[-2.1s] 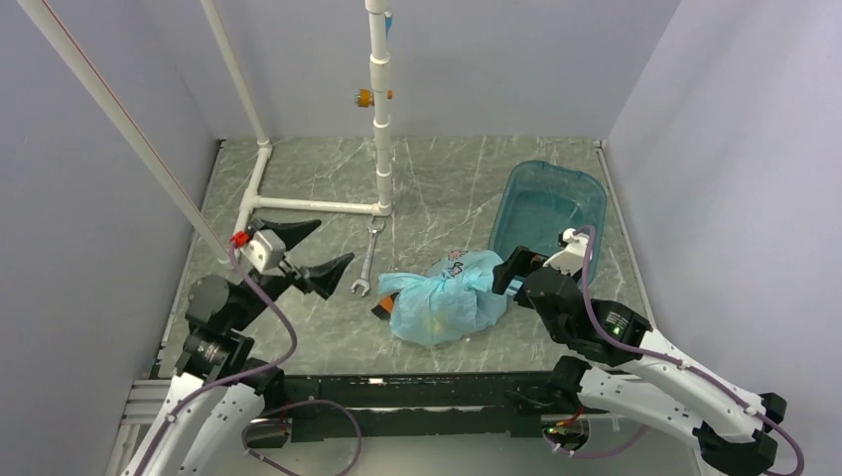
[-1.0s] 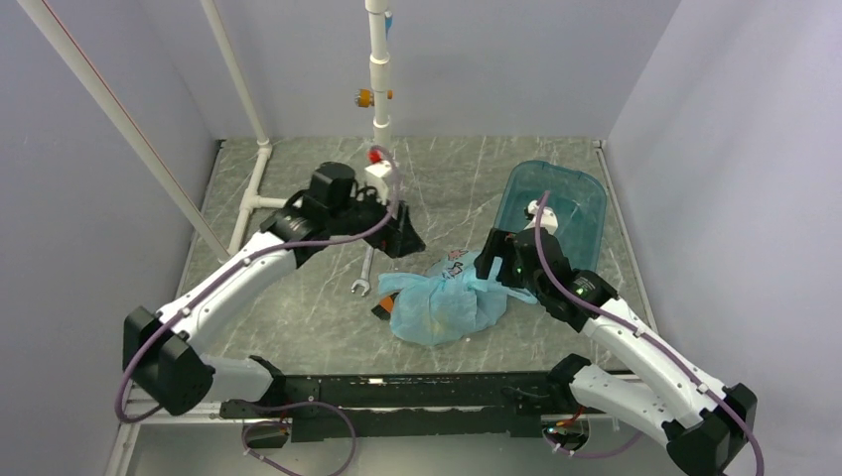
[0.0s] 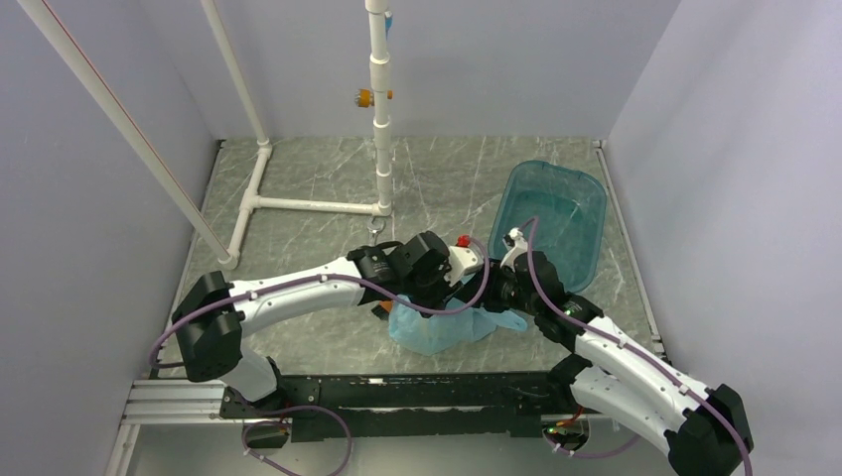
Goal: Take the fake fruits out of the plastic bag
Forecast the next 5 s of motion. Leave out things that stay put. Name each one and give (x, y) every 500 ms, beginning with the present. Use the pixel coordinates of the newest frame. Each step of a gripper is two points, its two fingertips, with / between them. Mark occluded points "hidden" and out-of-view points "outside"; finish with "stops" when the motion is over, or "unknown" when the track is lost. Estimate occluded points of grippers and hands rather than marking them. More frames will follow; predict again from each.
light blue plastic bag: (446, 309) (446, 305) (442, 304) (455, 301) (466, 298) (456, 299) (455, 300) (454, 301) stops
robot's left gripper: (437, 299)/(442, 309) (436, 294)/(436, 294) (434, 291)/(434, 291) (431, 280)/(431, 280) (414, 263)/(426, 280) (429, 283)/(439, 301) (420, 269)/(435, 295) (424, 272)/(436, 293) (429, 283)/(429, 283) stops
robot's right gripper: (455, 293)/(467, 295) (461, 272)/(479, 274) (443, 280)/(467, 281) (487, 268)/(488, 268) (475, 278)/(475, 278) (457, 278)/(458, 278) (458, 279)/(458, 279) (457, 279)/(458, 279) (459, 273)/(471, 275) (432, 286)/(462, 278) (441, 277)/(455, 271)

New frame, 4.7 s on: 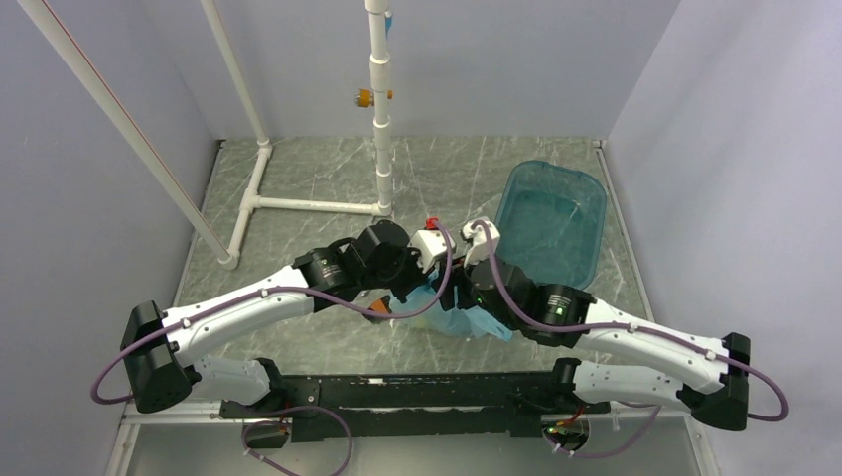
light blue plastic bag: (454, 304) (444, 302) (436, 295) (433, 292) (433, 293) (433, 292) (432, 297) (426, 303) (421, 304) (420, 299) (417, 295)
robot's left gripper: (427, 281)/(427, 281) (422, 273)/(422, 273) (401, 253)/(401, 253) (403, 256)/(403, 256) (403, 255)/(403, 255) (401, 253)/(401, 253) (395, 244)/(415, 267) (411, 242)/(432, 277) (420, 259)/(435, 284) (390, 242)/(390, 242) (394, 242)/(394, 242)
robot's right gripper: (434, 282)/(459, 272) (464, 274)/(468, 274) (485, 284)/(491, 284) (450, 277)/(487, 259) (435, 281)/(464, 266) (474, 277)/(481, 275) (485, 283)/(486, 282) (457, 295)/(458, 295) (450, 294)/(451, 294) (478, 286)/(479, 286) (480, 292)/(502, 289)

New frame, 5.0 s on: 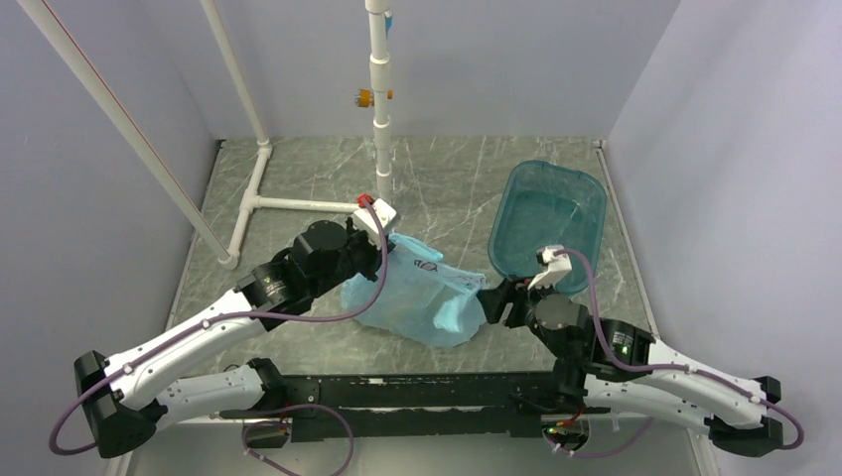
robot's left gripper: (394, 242)/(395, 243) (397, 245)/(397, 245) (394, 243)/(395, 244) (390, 242)/(391, 243) (378, 229)/(405, 255) (371, 239)/(371, 239) (382, 244)/(382, 244) stops
robot's right gripper: (478, 291)/(503, 288) (436, 282)/(474, 271) (475, 291)/(509, 291) (487, 292)/(491, 292) (474, 298)/(475, 298) (492, 295)/(492, 295) (467, 297)/(499, 288) (442, 264)/(473, 249) (407, 285)/(432, 268) (406, 291)/(412, 286) (418, 272)/(421, 270)

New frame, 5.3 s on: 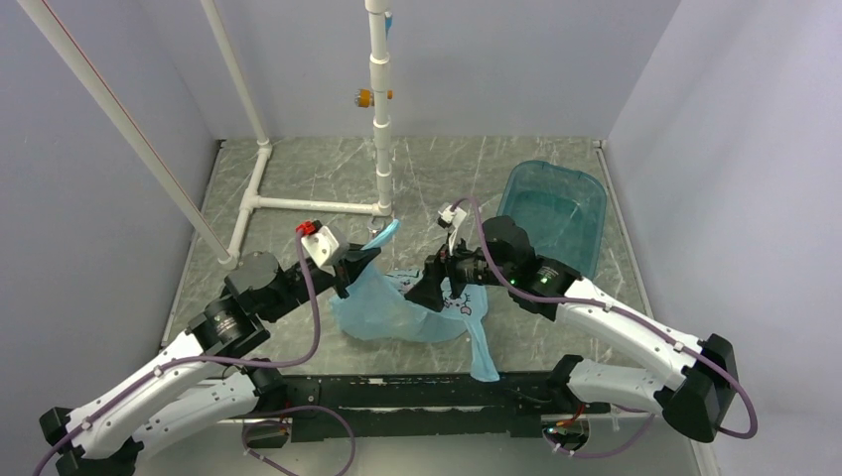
light blue plastic bag: (409, 305) (409, 310) (409, 312) (409, 312) (407, 312) (405, 312) (408, 287) (410, 286) (410, 289) (410, 291) (407, 298)
robot's left gripper: (380, 248)/(380, 248) (383, 251)/(383, 251) (383, 251)/(383, 251) (383, 250)/(383, 250) (383, 250)/(383, 250) (381, 249)/(383, 251) (338, 250)/(370, 265) (377, 276)/(399, 279) (390, 262)/(401, 262) (391, 265)/(391, 265) (389, 276)/(389, 276)
robot's right gripper: (405, 296)/(422, 273) (394, 320)/(403, 290) (394, 301)/(398, 293) (407, 299)/(417, 283) (411, 300)/(420, 289) (400, 303)/(401, 302) (420, 260)/(420, 260) (409, 273)/(409, 273) (405, 280)/(407, 279) (407, 276)/(414, 273) (392, 291)/(405, 286)

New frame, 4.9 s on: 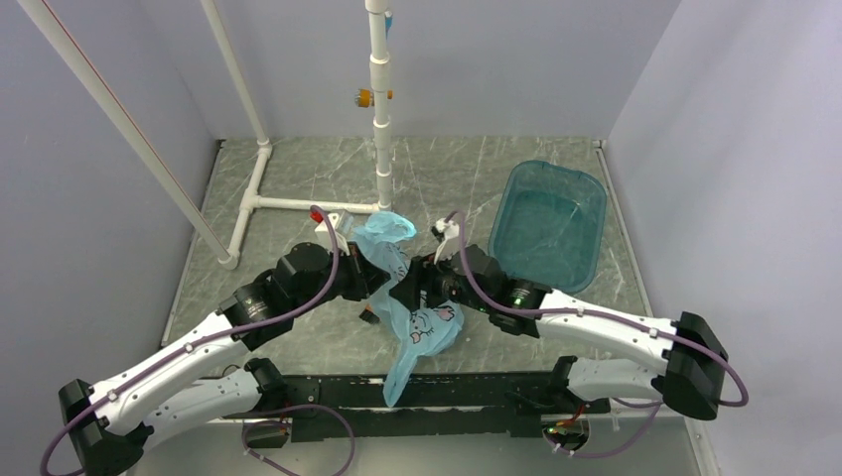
yellow fake fruit: hidden (392, 289) hidden hidden (391, 297) (405, 287) (407, 288) (405, 287) (411, 285) (404, 288) hidden
robot's left gripper: (388, 275)/(388, 275) (371, 288)/(371, 288) (369, 295)/(369, 295) (364, 297)/(364, 297) (354, 302)/(354, 302) (336, 311)/(336, 311) (332, 307)/(352, 311) (338, 264)/(375, 279) (333, 275)/(361, 283) (355, 288)/(388, 294) (376, 293)/(376, 293)
robot's right gripper: (391, 291)/(411, 282) (410, 270)/(432, 264) (378, 295)/(410, 280) (364, 293)/(394, 278) (401, 271)/(402, 270) (468, 243)/(468, 243) (421, 274)/(455, 265) (406, 308)/(444, 306) (430, 309)/(464, 306) (403, 288)/(441, 284) (399, 287)/(424, 284)

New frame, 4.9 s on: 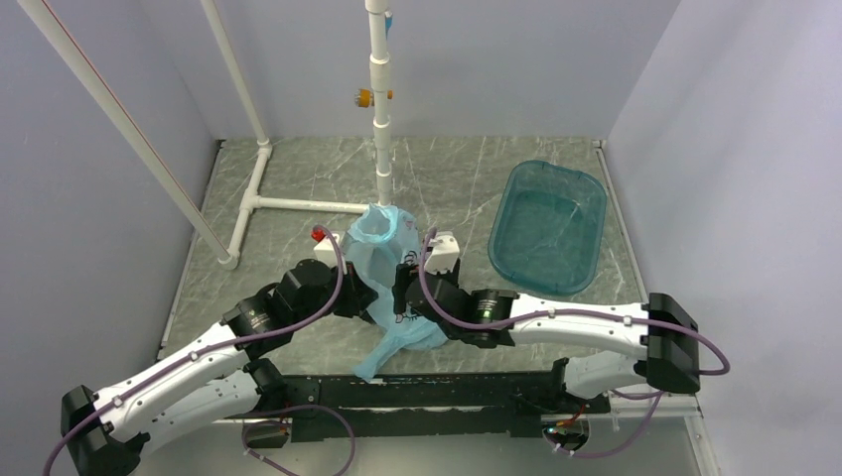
light blue plastic bag: (396, 288) (401, 284) (386, 263) (392, 260) (390, 257) (387, 256) (389, 258) (388, 259) (406, 270) (396, 280) (391, 281)
light green fake fruit: hidden hidden hidden (424, 250) (424, 250) hidden (424, 250) (424, 250) hidden hidden (435, 272)
robot's left gripper: (376, 293)/(376, 293) (338, 296)/(338, 296) (318, 298)/(318, 298) (342, 319)/(358, 323) (340, 261)/(360, 294) (377, 238)/(405, 271) (355, 220)/(386, 252) (357, 220)/(375, 238) (375, 243)/(375, 243) (383, 243)/(383, 243) (390, 249)/(390, 249)
robot's right gripper: (395, 287)/(427, 283) (482, 264)/(482, 264) (456, 205)/(457, 205) (455, 227)/(457, 227) (451, 239)/(464, 235) (436, 268)/(473, 268) (410, 267)/(439, 278) (411, 264)/(433, 276) (458, 315)/(459, 315) (435, 335)/(460, 339) (412, 327)/(431, 321)

